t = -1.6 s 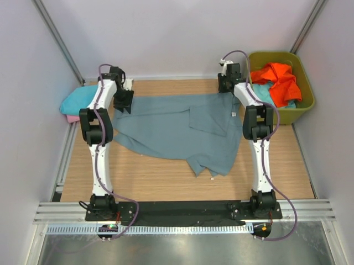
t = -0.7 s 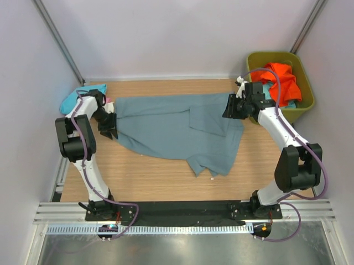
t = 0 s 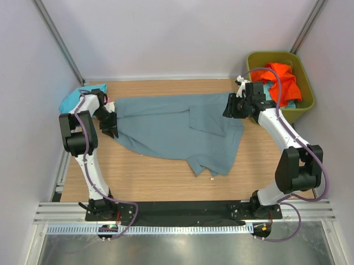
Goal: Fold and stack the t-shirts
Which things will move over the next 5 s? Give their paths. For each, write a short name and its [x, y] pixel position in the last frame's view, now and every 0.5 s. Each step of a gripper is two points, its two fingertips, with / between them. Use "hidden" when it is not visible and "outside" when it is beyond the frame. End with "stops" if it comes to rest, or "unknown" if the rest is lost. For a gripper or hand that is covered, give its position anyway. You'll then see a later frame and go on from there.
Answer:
robot's left gripper: [115, 137]/[118, 137] [111, 150]/[111, 150] [102, 151]/[102, 151] [110, 139]/[119, 139] [118, 148]/[126, 147] [113, 152]/[122, 152] [111, 153]/[120, 153] [111, 130]/[120, 130] [119, 138]/[127, 139] [119, 136]/[127, 136] [119, 135]/[127, 135]
robot's right gripper: [224, 115]/[230, 115] [224, 115]/[230, 115] [223, 114]/[229, 114] [223, 115]/[233, 115] [223, 114]/[232, 114] [220, 107]/[229, 107] [218, 98]/[226, 98] [224, 100]/[234, 99] [213, 147]/[217, 140] [215, 162]/[217, 157] [216, 166]/[217, 161]

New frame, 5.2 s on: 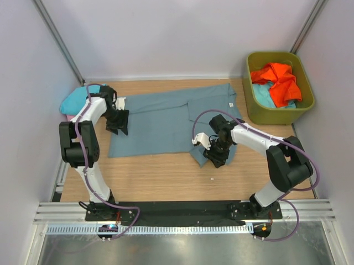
robot's left gripper: [119, 134]/[127, 134] [119, 134]/[127, 134] [119, 134]/[127, 134] [119, 134]/[127, 133] [119, 134]/[127, 134] [106, 139]/[119, 143] [104, 142]/[111, 145] [107, 151]/[114, 151] [108, 158]/[115, 158] [108, 158]/[115, 158] [105, 157]/[112, 156]
robot's right gripper: [216, 167]/[217, 162] [216, 170]/[218, 165] [217, 169]/[217, 165] [215, 170]/[215, 170] [216, 179]/[216, 179] [219, 174]/[219, 174] [220, 171]/[220, 171] stops

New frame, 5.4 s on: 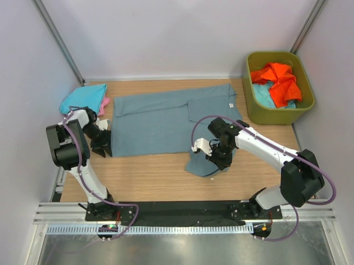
grey-blue t-shirt: [180, 125] [180, 125] [180, 125] [179, 123] [179, 120] [179, 115] [178, 112] [178, 110] stops
robot's left gripper: [106, 156]/[112, 155] [108, 156]/[111, 155] [112, 155]/[112, 155] [108, 145]/[108, 145] [108, 141]/[108, 141] [111, 128]/[111, 128] [113, 118]/[113, 118] [114, 118]/[114, 118] [110, 114]/[113, 114] [117, 109]/[124, 109] [132, 126]/[139, 126]
robot's right gripper: [221, 169]/[221, 169] [221, 168]/[221, 168] [222, 168]/[222, 168] [226, 151]/[226, 151] [227, 132]/[227, 132] [230, 104]/[230, 104] [228, 87]/[228, 87] [224, 82]/[224, 82] [222, 76]/[223, 75] [218, 79]/[229, 74] [206, 109]/[214, 108]

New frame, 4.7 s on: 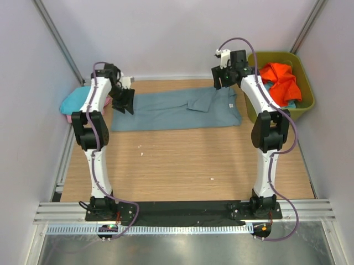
robot's left gripper: [126, 113]/[133, 113] [131, 126]/[138, 127] [131, 128]/[138, 128] [131, 128]/[138, 129] [130, 130]/[137, 131] [130, 129]/[137, 130] [130, 128]/[137, 129] [131, 130]/[137, 131] [130, 131]/[137, 131] [132, 128]/[139, 129] [134, 129]/[141, 129]
robot's right gripper: [215, 86]/[225, 82] [205, 111]/[212, 110] [205, 111]/[209, 111] [205, 112]/[206, 112] [193, 87]/[198, 86] [196, 97]/[200, 96] [196, 106]/[201, 105] [194, 94]/[200, 92] [179, 92]/[185, 89] [184, 94]/[190, 90] [179, 102]/[184, 99]

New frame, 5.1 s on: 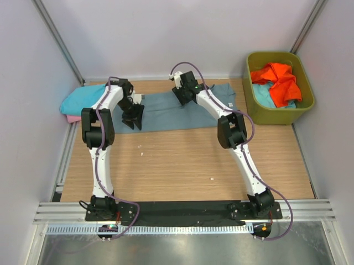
robot's left gripper: [135, 129]/[141, 129] [135, 129]/[141, 128] [134, 128]/[140, 128] [134, 128]/[140, 128] [133, 123]/[139, 123] [132, 125]/[139, 125] [132, 127]/[138, 126] [132, 127]/[138, 126] [131, 127]/[138, 127] [131, 127]/[138, 126] [131, 118]/[138, 118]
robot's right gripper: [180, 102]/[185, 98] [184, 100]/[188, 97] [184, 99]/[184, 99] [172, 98]/[177, 93] [190, 88]/[197, 84] [209, 87]/[214, 85] [204, 92]/[209, 90] [206, 94]/[207, 93] [209, 92]/[209, 92] [213, 92]/[216, 91] [200, 86]/[209, 84]

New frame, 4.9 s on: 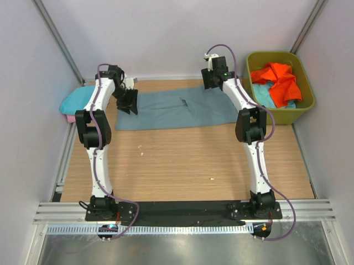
grey-blue t-shirt: [181, 107] [179, 109] [175, 112] [174, 113] [174, 113] [174, 113] [174, 113] [174, 113] [174, 113] [173, 116] [173, 121]
robot's left gripper: [131, 114]/[137, 114] [128, 125]/[135, 126] [123, 149]/[130, 151] [117, 127]/[129, 136] [113, 142]/[120, 152] [115, 144]/[119, 149] [120, 155]/[120, 155] [117, 151]/[121, 158] [113, 146]/[116, 151] [123, 152]/[123, 152] [156, 174]/[156, 175]
robot's right gripper: [205, 86]/[214, 84] [199, 98]/[208, 97] [193, 99]/[202, 97] [188, 97]/[198, 94] [194, 84]/[205, 81] [196, 90]/[207, 86] [202, 108]/[212, 105] [201, 108]/[211, 105] [200, 108]/[211, 105] [200, 107]/[210, 103] [194, 98]/[204, 94]

